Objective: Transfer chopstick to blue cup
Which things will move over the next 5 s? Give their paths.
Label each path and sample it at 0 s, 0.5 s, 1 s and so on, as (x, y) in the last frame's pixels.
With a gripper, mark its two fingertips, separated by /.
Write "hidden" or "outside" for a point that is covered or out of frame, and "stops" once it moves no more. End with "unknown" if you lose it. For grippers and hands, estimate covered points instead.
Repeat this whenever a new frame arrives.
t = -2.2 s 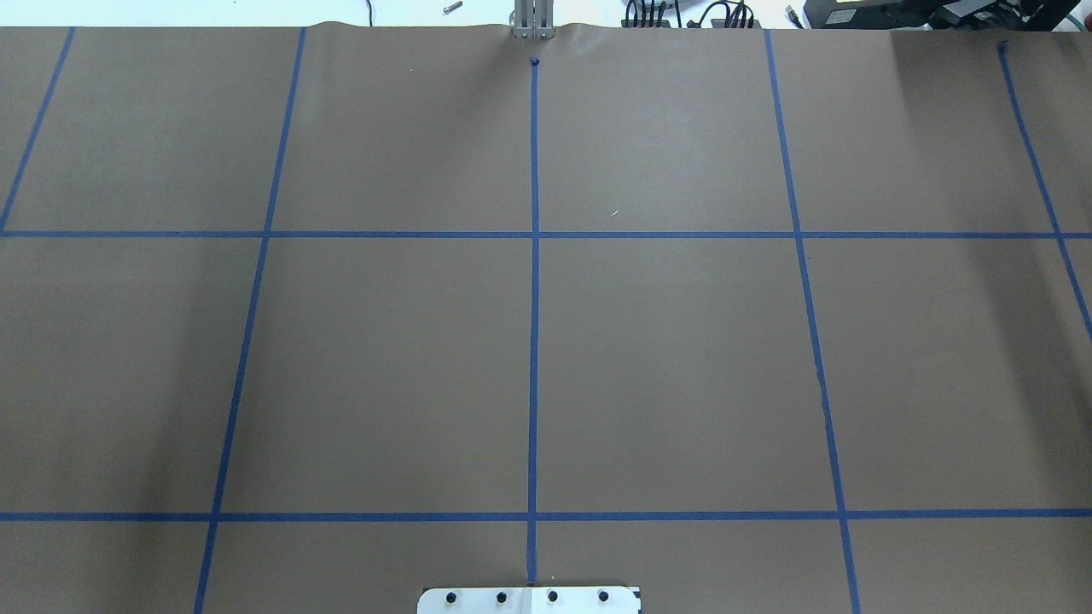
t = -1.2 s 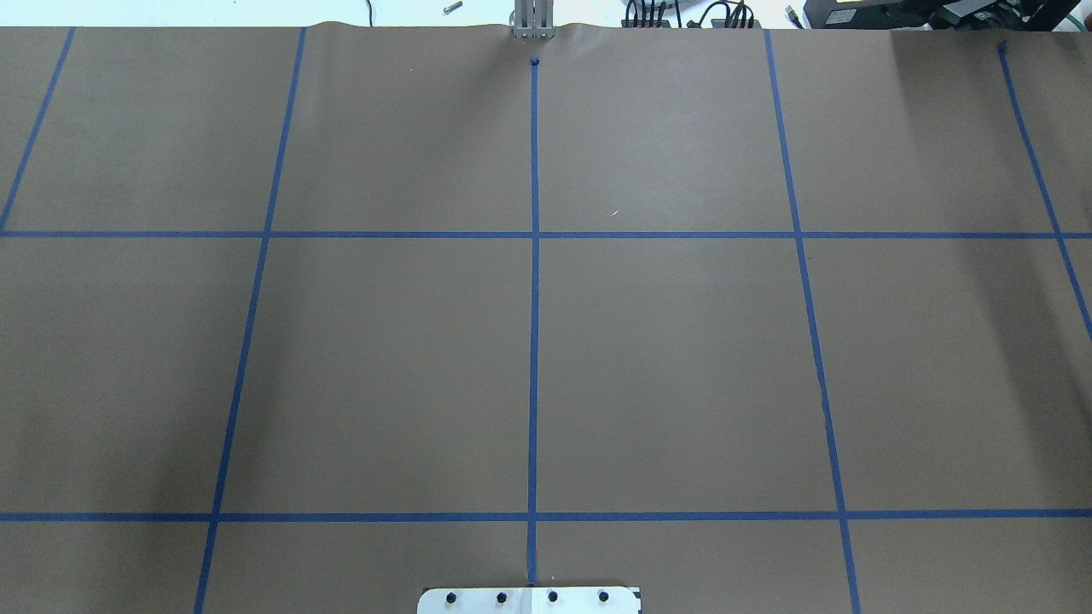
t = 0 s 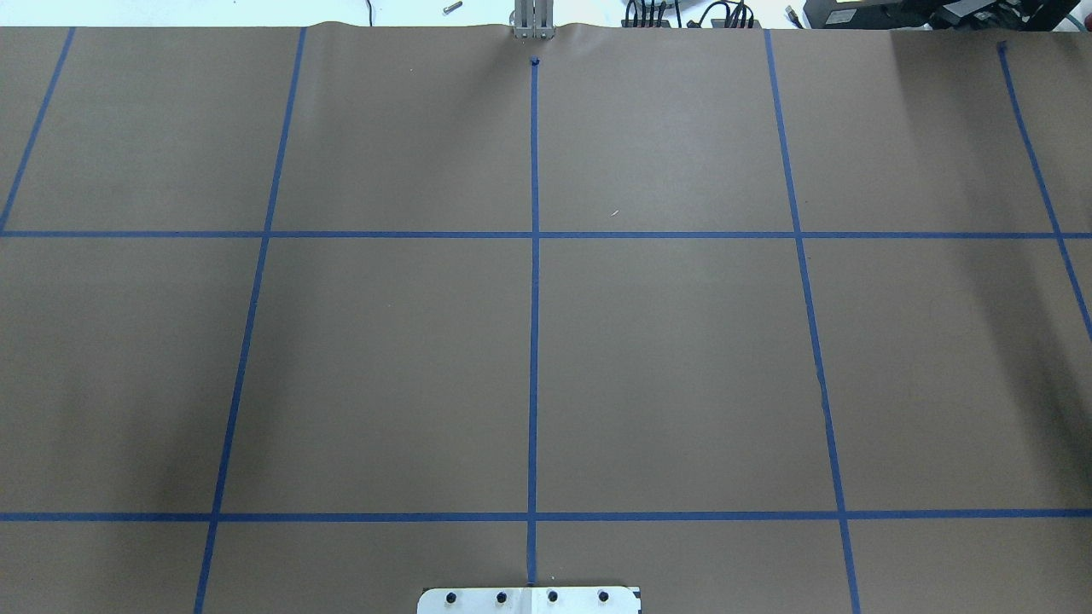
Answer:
blue cup: hidden hidden hidden hidden hidden hidden hidden hidden (271, 223) (364, 254) (481, 293)
robot's left gripper: outside outside outside outside outside outside outside outside (239, 198)/(243, 198) (430, 246)/(433, 246) (518, 281)/(521, 281)
robot's right gripper: outside (1031, 202)/outside (989, 213)/(1051, 199) stops

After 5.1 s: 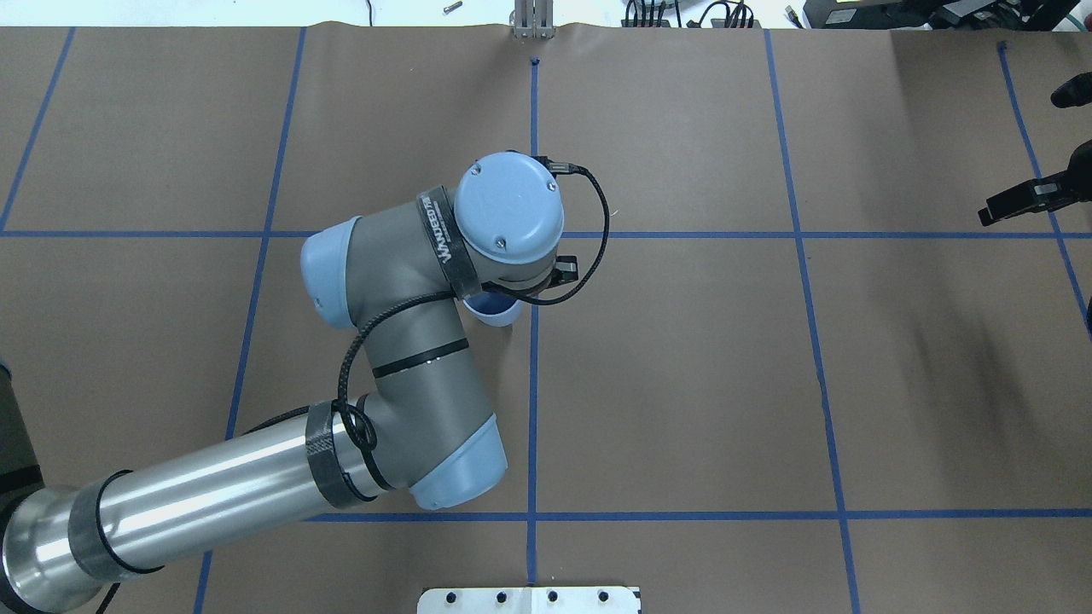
blue cup: (497, 298) (523, 318) (534, 322) stops
robot's left gripper: (524, 286)/(527, 286) (550, 314)/(553, 314) (566, 320)/(569, 320) (567, 321)/(571, 321) (565, 322)/(570, 322) (541, 299)/(606, 299) (428, 204)/(501, 208) (169, 110)/(236, 130) outside outside outside
robot's right gripper: (984, 218)/(1045, 204) (984, 219)/(1044, 205) (984, 219)/(1044, 206) (982, 221)/(1043, 207) (981, 222)/(1042, 208) (979, 221)/(1039, 206) (976, 218)/(1035, 203) (1007, 196)/(1069, 184) outside outside outside

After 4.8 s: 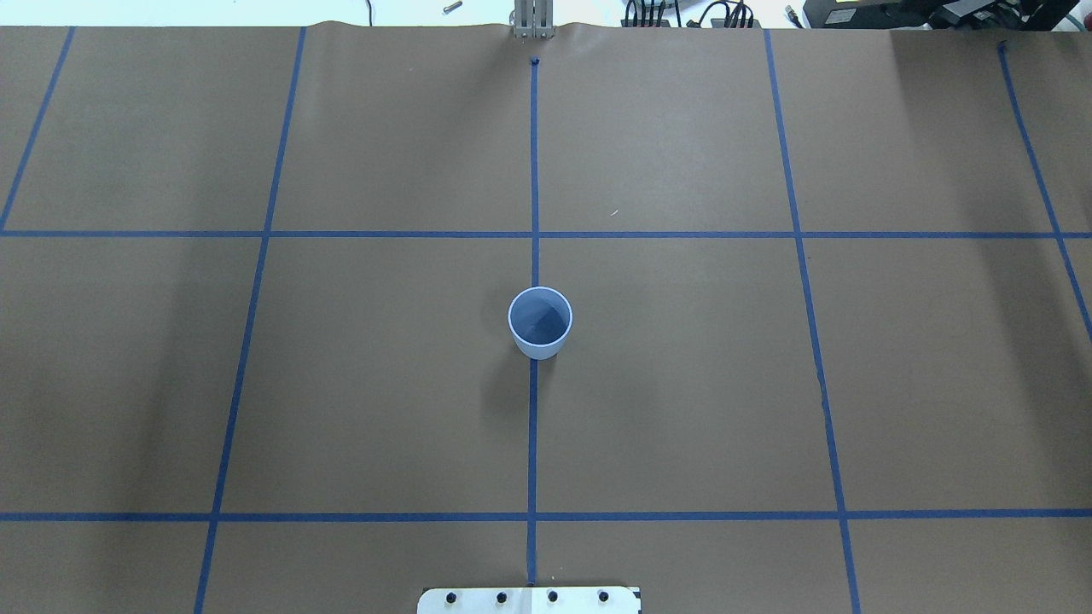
pink chopstick: hidden hidden hidden hidden hidden hidden hidden hidden hidden (989, 167) (788, 170)
robot's right gripper: outside outside outside outside outside outside outside outside outside (1051, 162)/(1054, 157) (838, 169)/(840, 163)

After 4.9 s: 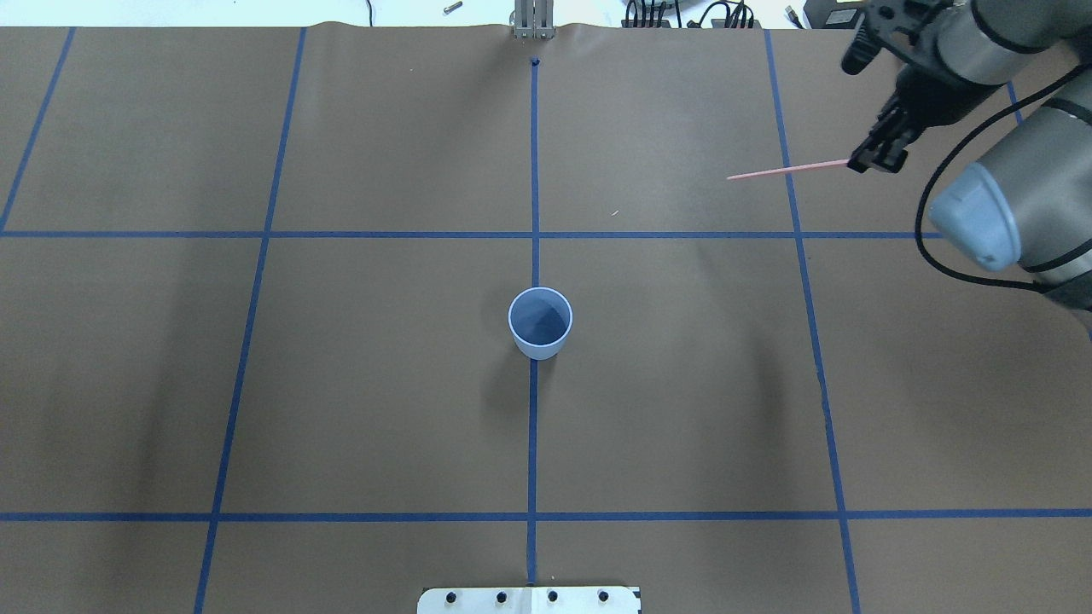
pink chopstick: (805, 167) (688, 186) (625, 231) (611, 281) (612, 321) (596, 331) (579, 336) (569, 332) stops
robot's right gripper: (861, 167)/(864, 161) (732, 183)/(734, 177) (655, 238)/(658, 231) (641, 298)/(644, 290) (641, 330)/(644, 323) (623, 334)/(625, 327) (612, 344)/(623, 312) (605, 351)/(635, 278) (651, 248)/(702, 194) (790, 149)/(850, 118) (994, 143)/(1059, 122)

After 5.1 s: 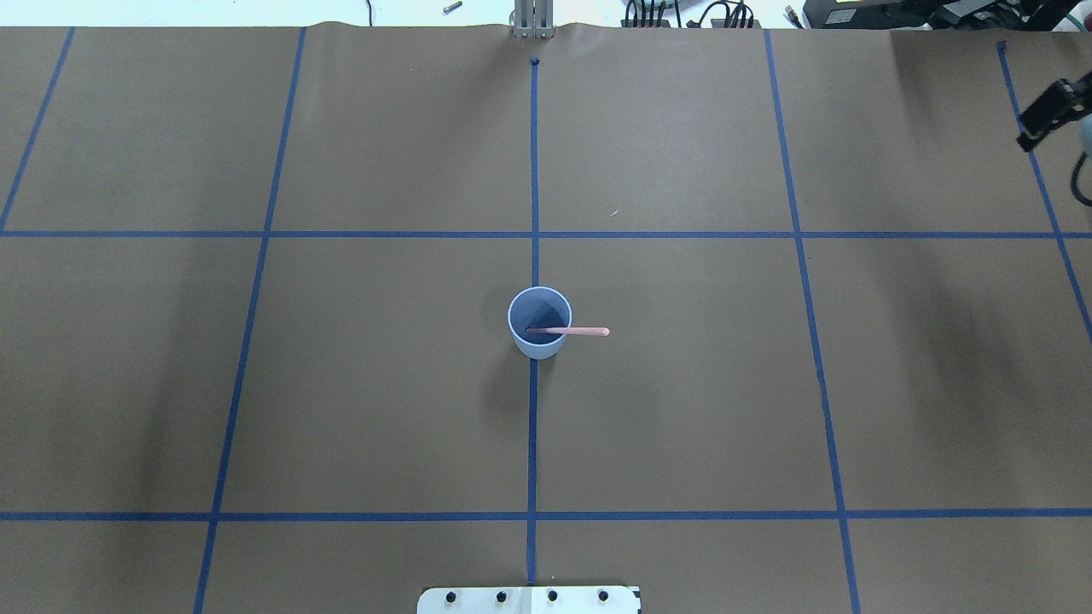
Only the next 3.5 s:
robot's right gripper: (1025, 148)/(1090, 127) outside outside stops

